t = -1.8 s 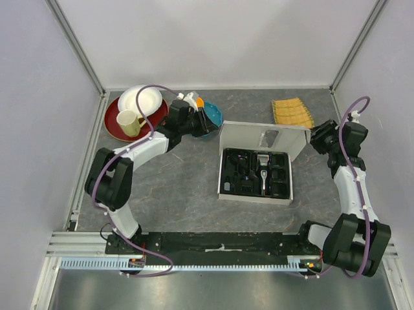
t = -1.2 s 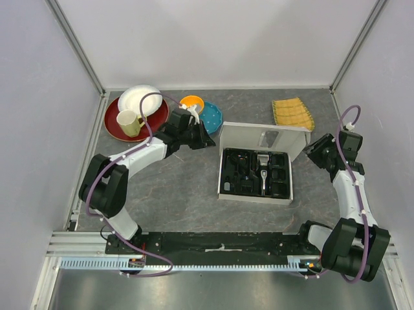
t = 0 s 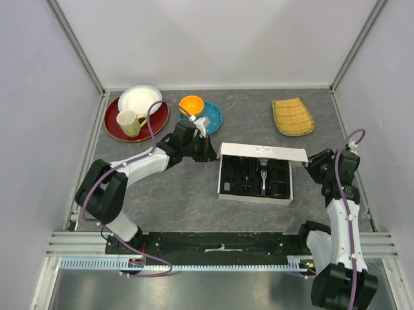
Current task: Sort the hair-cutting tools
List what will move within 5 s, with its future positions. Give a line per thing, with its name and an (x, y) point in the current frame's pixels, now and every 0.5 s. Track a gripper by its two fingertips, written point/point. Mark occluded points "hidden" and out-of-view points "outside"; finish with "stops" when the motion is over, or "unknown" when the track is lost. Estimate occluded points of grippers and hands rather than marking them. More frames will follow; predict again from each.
white hair clipper box: (257, 172) (257, 175) (257, 176) (254, 180) (248, 177) (239, 166) stops
robot's left gripper: (217, 158)/(218, 158) (211, 131)/(221, 132) (226, 160)/(233, 162) (212, 174)/(222, 176) (211, 173)/(222, 175) (202, 158)/(215, 158) (192, 163)/(208, 164) (200, 174)/(211, 176) (201, 175)/(210, 177) (199, 178)/(208, 179) (198, 179)/(207, 181)
robot's right gripper: (302, 159)/(307, 167) (310, 133)/(316, 144) (287, 156)/(293, 165) (284, 172)/(295, 184) (269, 175)/(280, 187) (259, 159)/(273, 168) (264, 167)/(281, 175) (256, 185)/(270, 192) (258, 186)/(270, 193) (260, 184)/(272, 190) (261, 185)/(271, 189)

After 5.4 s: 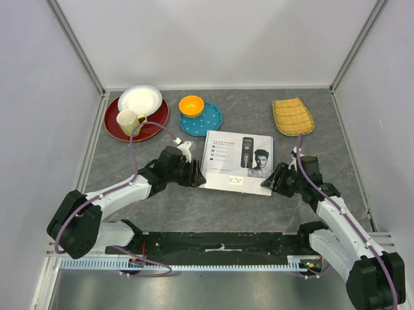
white hair clipper box: (237, 163) (237, 163) (237, 163) (237, 163) (237, 163) (237, 163) (239, 168) (230, 174) (227, 183) stops
robot's left gripper: (196, 179)/(205, 181) (198, 181)/(205, 182) (197, 180)/(204, 181) (202, 156)/(210, 157) (229, 119)/(239, 120) (236, 124)/(245, 125) (235, 137)/(240, 137) (215, 156)/(219, 156) (202, 176)/(206, 176) (198, 180)/(202, 181) (199, 180)/(203, 181)
robot's right gripper: (262, 185)/(271, 189) (264, 185)/(271, 188) (267, 186)/(273, 188) (257, 178)/(263, 180) (236, 193)/(242, 194) (239, 191)/(246, 193) (250, 189)/(256, 192) (253, 191)/(260, 194) (259, 179)/(269, 182) (271, 166)/(273, 166) (257, 162)/(257, 162)

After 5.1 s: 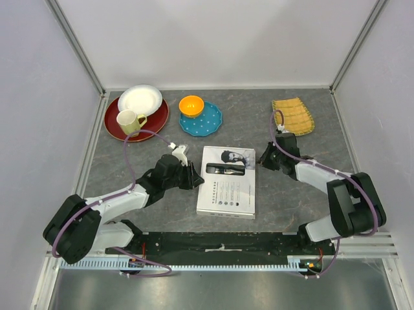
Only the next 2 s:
robot's left gripper: (199, 180)/(204, 181) (199, 180)/(203, 180) (200, 181)/(205, 181) (193, 182)/(200, 182) (164, 168)/(183, 167)
robot's right gripper: (258, 162)/(258, 162) (260, 201)/(262, 202) (250, 215)/(252, 216) (249, 202)/(256, 206) (267, 164)/(286, 169)

